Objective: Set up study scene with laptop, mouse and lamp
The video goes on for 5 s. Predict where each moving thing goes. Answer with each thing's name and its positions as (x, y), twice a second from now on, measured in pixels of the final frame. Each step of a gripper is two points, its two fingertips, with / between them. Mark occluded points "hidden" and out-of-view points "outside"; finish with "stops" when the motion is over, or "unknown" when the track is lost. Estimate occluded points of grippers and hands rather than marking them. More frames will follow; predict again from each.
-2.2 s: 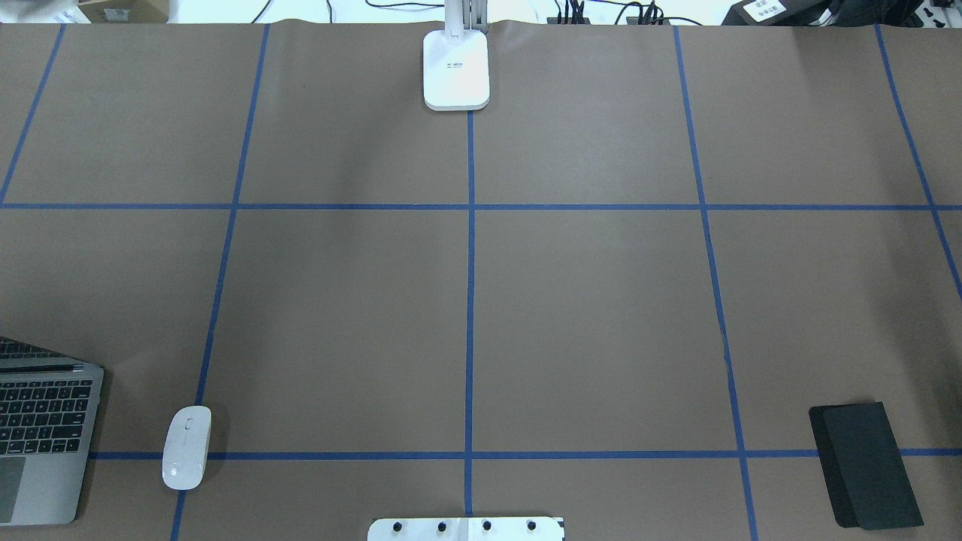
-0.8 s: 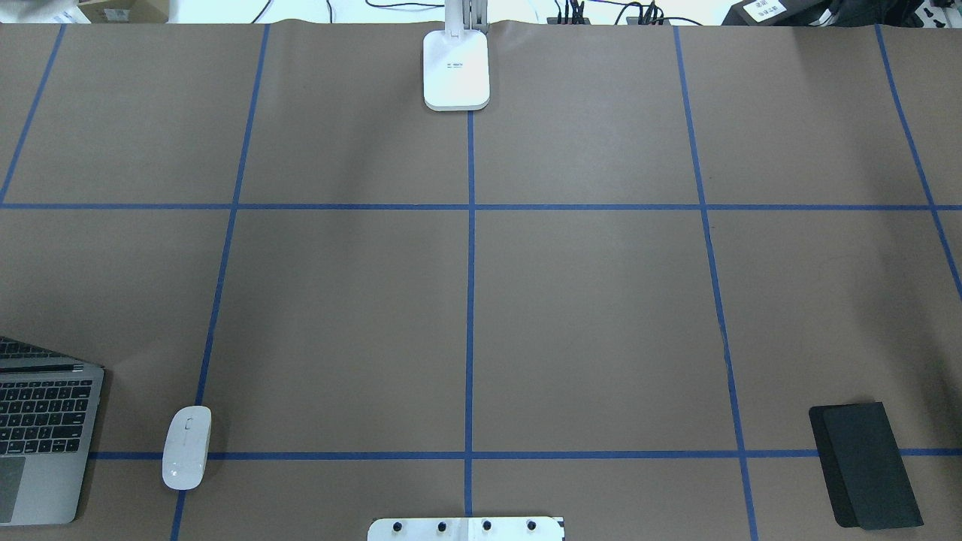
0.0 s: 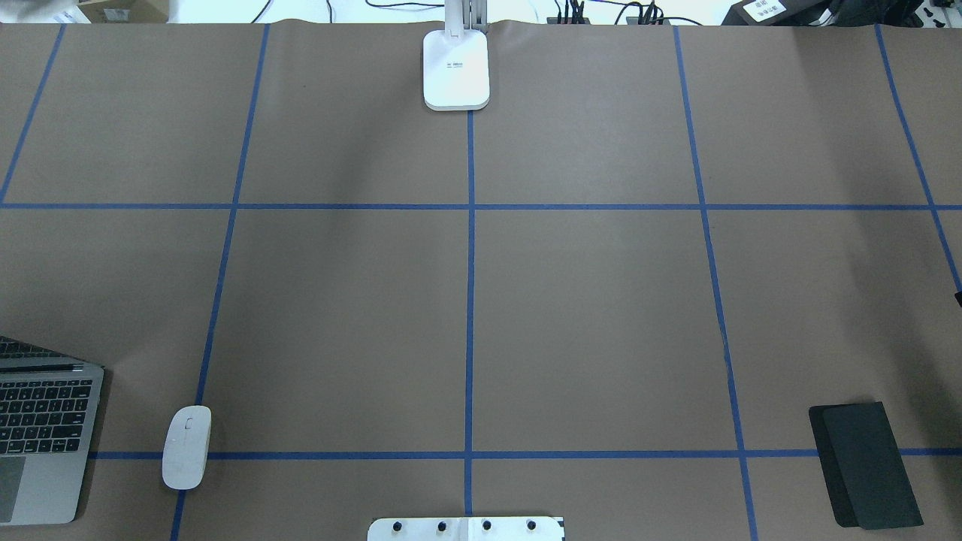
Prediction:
grey laptop: (33, 431) (33, 431) (33, 431) (33, 431) (33, 431) (33, 431) (28, 438) (21, 449) (24, 437) (43, 409) (78, 367)

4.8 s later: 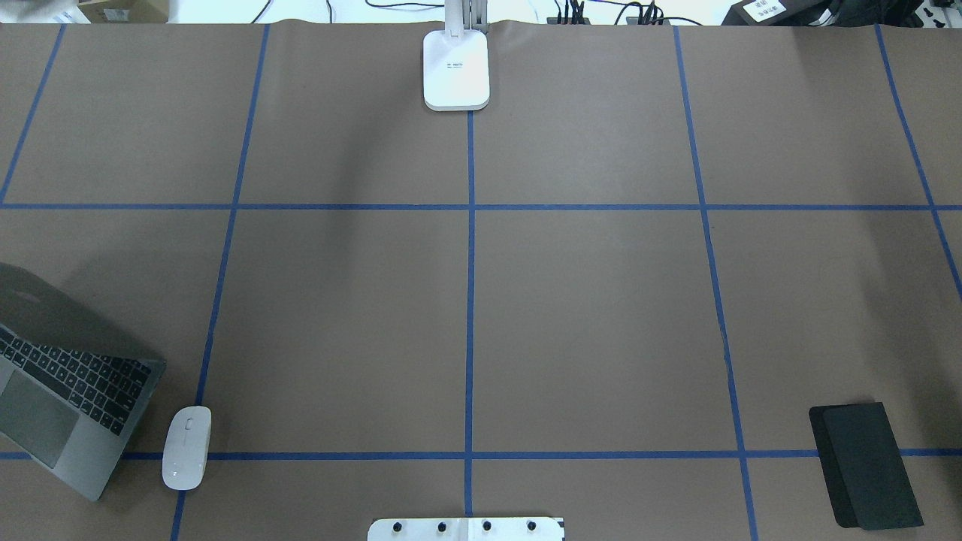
grey laptop: (60, 383) (118, 330) (176, 277) (236, 245) (296, 217) (359, 185) (387, 165) (421, 158) (440, 156) (457, 154) (458, 151)
robot's left gripper: outside (4, 217)/(7, 213) (58, 149)/(61, 144) (153, 108)/(156, 104) (244, 96)/(247, 92) (330, 83)/(331, 80) (374, 72)/(375, 68) (417, 66)/(418, 62) (449, 73)/(449, 70) (461, 73)/(462, 70) (460, 69)/(460, 65)

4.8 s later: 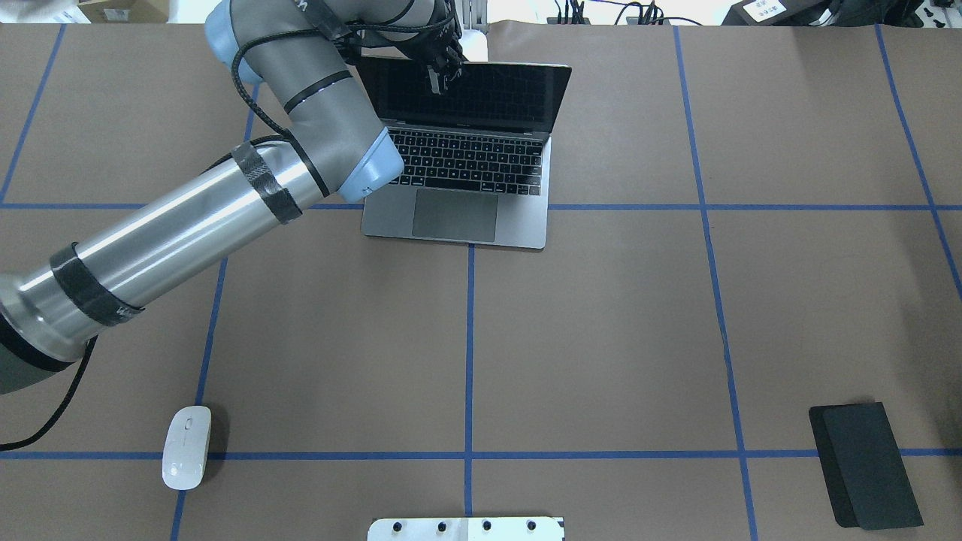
robot's left gripper: (462, 70)/(462, 67) (456, 70)/(456, 67) (439, 89)/(442, 65) (395, 121)/(402, 73) (313, 170)/(330, 118) (195, 181)/(225, 138) (75, 203)/(123, 177) (1, 230)/(56, 221) outside/(31, 242) outside/(21, 251) outside/(14, 256)
robot's right gripper: outside outside outside outside outside outside outside outside (949, 395)/outside (915, 432)/(956, 431) (892, 455)/(931, 448)

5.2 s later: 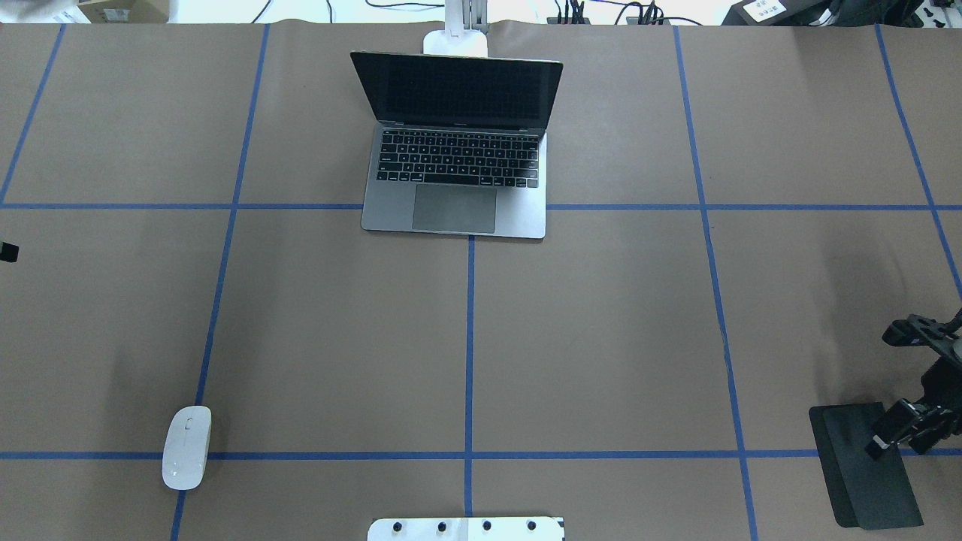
black mouse pad: (866, 466) (866, 466) (854, 471) (840, 472) (832, 434) (823, 378) (789, 309) (745, 256) (703, 221) (677, 210) (661, 211)
robot's right gripper: (875, 454)/(915, 448) (857, 455)/(900, 450) (850, 452)/(883, 449) (857, 449)/(859, 449) (856, 419)/(857, 419) (853, 365)/(854, 365) (812, 298)/(812, 299) (759, 223)/(759, 223) (711, 189)/(712, 189) (693, 169)/(694, 169) (681, 156)/(683, 157)

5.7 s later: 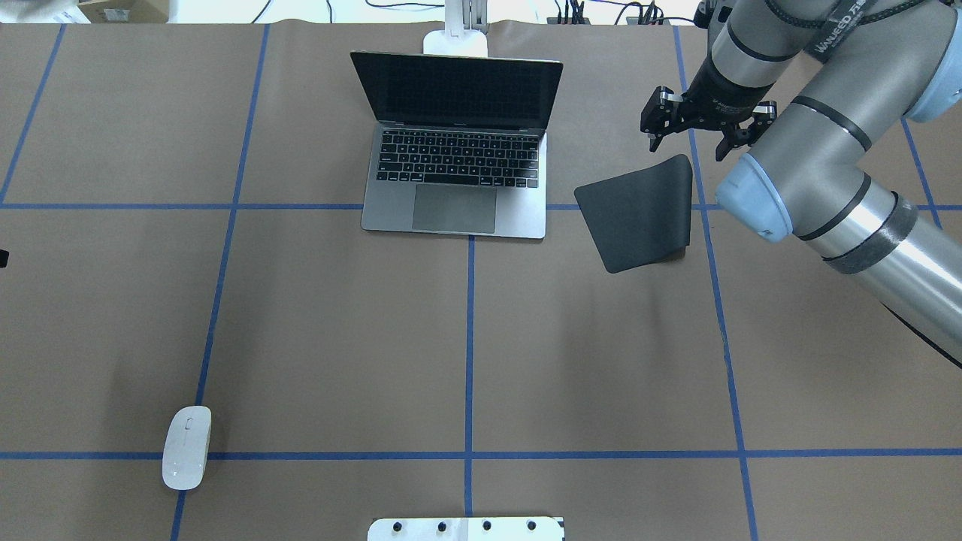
white computer mouse: (186, 448) (186, 448) (186, 448) (186, 448) (186, 448) (186, 448) (186, 448) (186, 448) (186, 448) (191, 445) (228, 420)
robot's left gripper: outside/(3, 262) outside/(17, 248) (34, 276)/(91, 262) (101, 332)/(163, 321) (137, 383)/(200, 377) (158, 430)/(221, 430) (155, 449)/(217, 452) (149, 449)/(211, 453) (159, 448)/(213, 451) (172, 448)/(211, 450) (212, 422)/(251, 424)
robot's right gripper: (659, 150)/(713, 157) (689, 175)/(750, 176) (768, 218)/(827, 209) (850, 238)/(907, 221) (890, 251)/(943, 230) (899, 256)/(951, 233) (900, 256)/(952, 233) (900, 256)/(952, 233) (900, 255)/(952, 232) (900, 254)/(953, 231) (908, 249)/(960, 227)

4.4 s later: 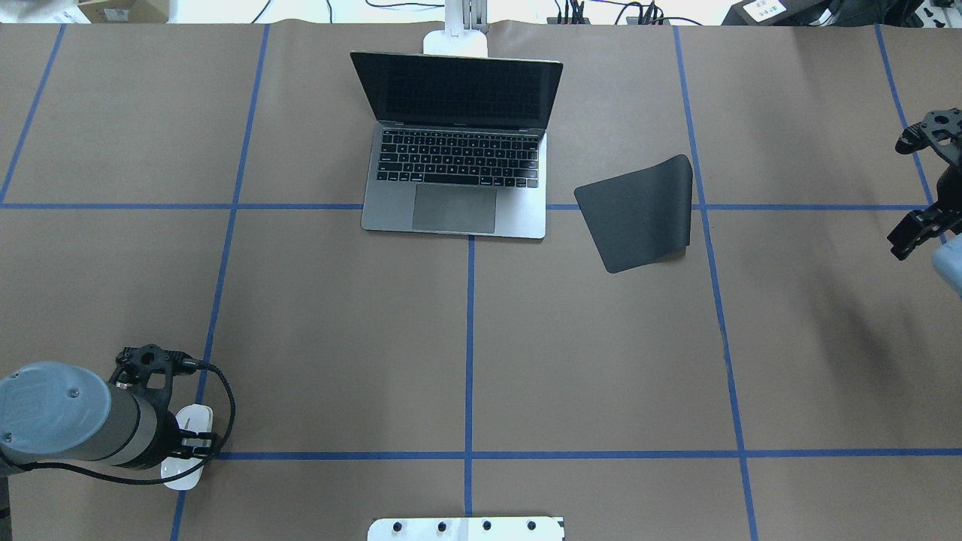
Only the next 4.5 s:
white computer mouse: (186, 448) (223, 424) (277, 373) (346, 341) (414, 315) (488, 281) (553, 251) hidden hidden (624, 252)
robot's left gripper: (171, 448)/(210, 451) (204, 427)/(244, 430) (262, 375)/(301, 375) (326, 347)/(368, 345) (389, 324)/(429, 319) (463, 290)/(503, 283) (529, 258)/(568, 249) (574, 245)/(612, 235) (592, 252)/(629, 243) (603, 262)/(639, 254)
robot's right gripper: (900, 254)/(952, 232) (905, 251)/(958, 228) (943, 245)/outside outside outside outside stops

